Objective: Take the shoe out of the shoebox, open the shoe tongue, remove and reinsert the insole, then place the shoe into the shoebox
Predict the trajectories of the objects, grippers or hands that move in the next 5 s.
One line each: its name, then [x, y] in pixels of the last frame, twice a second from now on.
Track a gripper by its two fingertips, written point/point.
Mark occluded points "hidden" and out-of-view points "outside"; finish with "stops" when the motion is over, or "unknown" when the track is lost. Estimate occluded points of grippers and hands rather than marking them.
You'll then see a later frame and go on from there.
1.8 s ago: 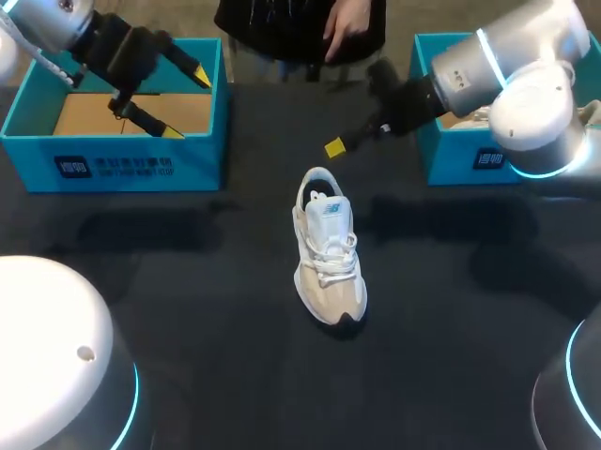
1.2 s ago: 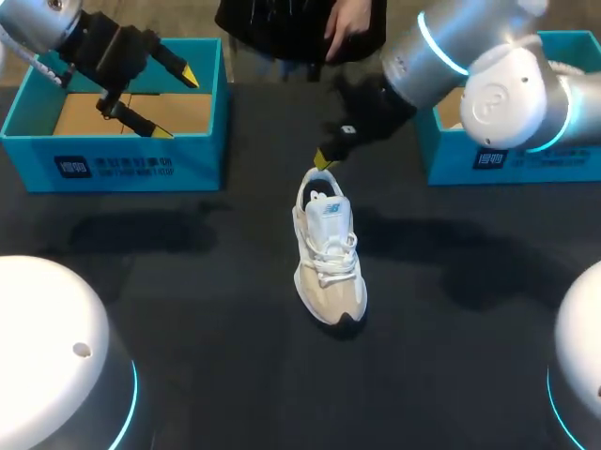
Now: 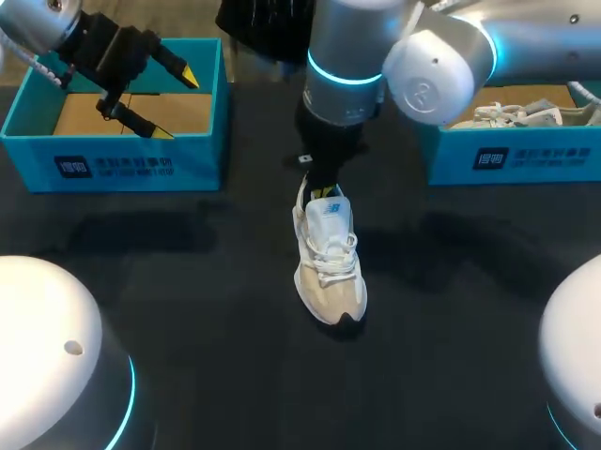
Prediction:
robot's right gripper: [318, 195]/[318, 195] [322, 211]/[322, 211] [325, 226]/[325, 226] [324, 221]/[324, 221] [324, 213]/[324, 213] [321, 203]/[321, 203] [319, 208]/[319, 208] [319, 210]/[319, 210] [319, 210]/[319, 210] [323, 212]/[323, 212] [314, 222]/[333, 219]

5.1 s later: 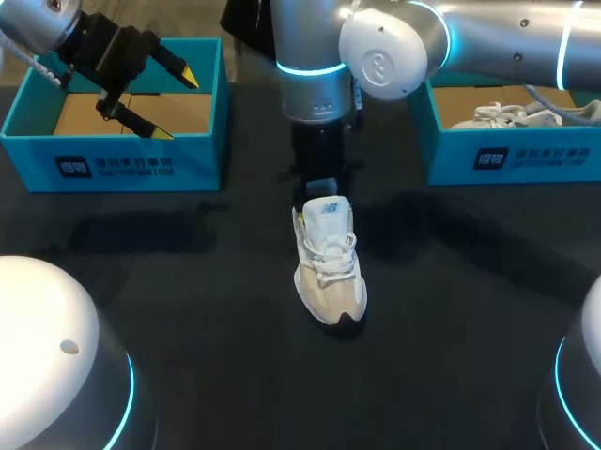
robot's right gripper: [310, 223]/[337, 219] [304, 227]/[350, 220] [299, 220]/[348, 211] [306, 223]/[333, 218] [329, 222]/[334, 221] [323, 223]/[337, 221] [318, 223]/[335, 220] [305, 194]/[336, 178] [304, 181]/[325, 151] [314, 184]/[320, 149] [320, 187]/[322, 149]

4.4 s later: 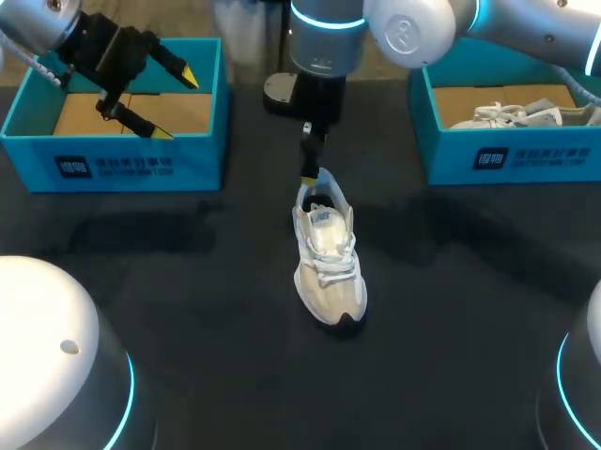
white and beige sneaker: [330, 249] [330, 249] [330, 249] [330, 249] [327, 243] [326, 228] [347, 186] [366, 154] [383, 137] [399, 127] [423, 114]
robot's right gripper: [309, 184]/[317, 150] [319, 185]/[323, 148] [323, 193]/[321, 157] [321, 195]/[320, 166] [320, 195]/[320, 182] [319, 182]/[320, 177] [338, 141]/[338, 136] [358, 103]/[358, 98] [353, 89]/[353, 84] [355, 88]/[355, 83] [406, 65]/[405, 60]

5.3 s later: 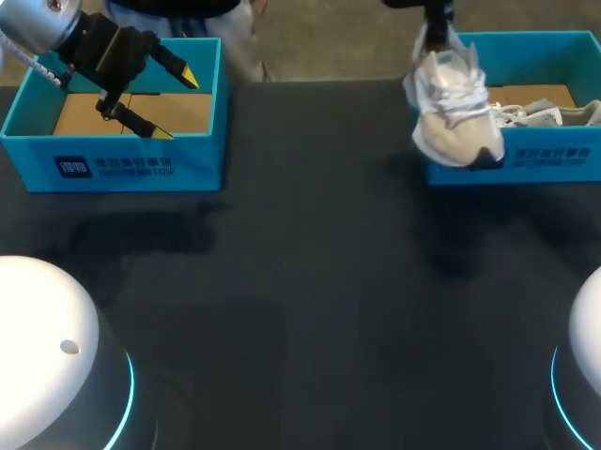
white and beige sneaker: [454, 100] [488, 88] [502, 85] [500, 76] [489, 72] [490, 69] [490, 70] [492, 68] [497, 57] [502, 43] [505, 35]
robot's right gripper: [434, 50]/[433, 45] [472, 45]/[471, 40] [493, 41]/[493, 36] [516, 33]/[518, 28] [533, 35]/[537, 31] [540, 39]/[545, 35] [540, 39]/[545, 35] [540, 38]/[545, 35] [557, 35]/[562, 31] [570, 28]/[577, 26] [585, 30]/[592, 28]

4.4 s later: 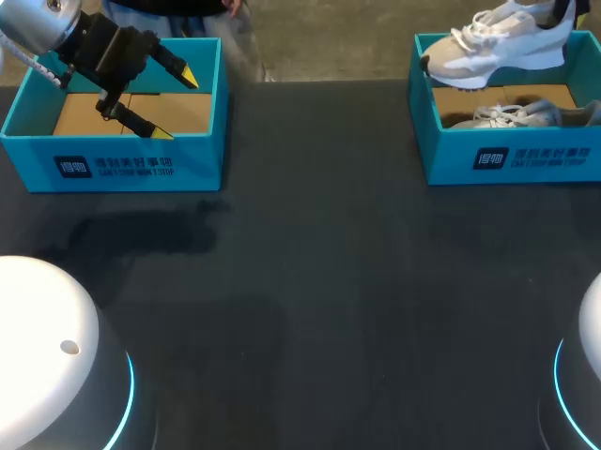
white and beige sneaker: [501, 44] [504, 36] [507, 29] [502, 32] [494, 40] [490, 45] [498, 43] [508, 40] [518, 37] [525, 40] [525, 49]
robot's right gripper: [567, 29]/[573, 26] [583, 30]/[590, 29] [585, 25]/[592, 23] [574, 30]/[581, 29] [566, 38]/[572, 36] [560, 44]/[567, 43] [560, 44]/[566, 42] [574, 29]/[581, 28] [590, 30]/[597, 28] [597, 32]/outside [596, 40]/outside

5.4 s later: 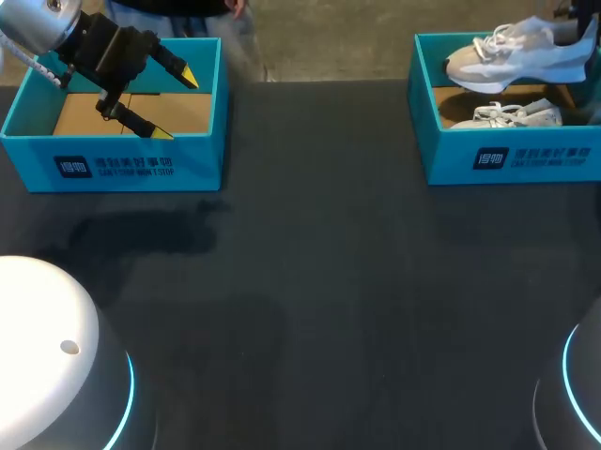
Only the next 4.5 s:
white and beige sneaker: [522, 55] [518, 65] [514, 74] [510, 83] [507, 88] stops
robot's left gripper: [192, 90]/[171, 136] [192, 90]/[171, 136] [192, 90]/[171, 136] [192, 90]/[171, 136] [192, 90]/[171, 136] [192, 90]/[171, 136] [192, 90]/[171, 136] [192, 90]/[171, 136] [192, 90]/[171, 136] [207, 58]/[202, 102]
robot's right gripper: [593, 47]/[599, 45] [589, 55]/[595, 54] [579, 66]/[586, 65] [574, 75]/[580, 74] [572, 84]/[578, 83] [568, 82]/[581, 80] [567, 70]/[584, 67] [561, 56]/[581, 52] [553, 56]/[573, 50] [549, 57]/[571, 51]

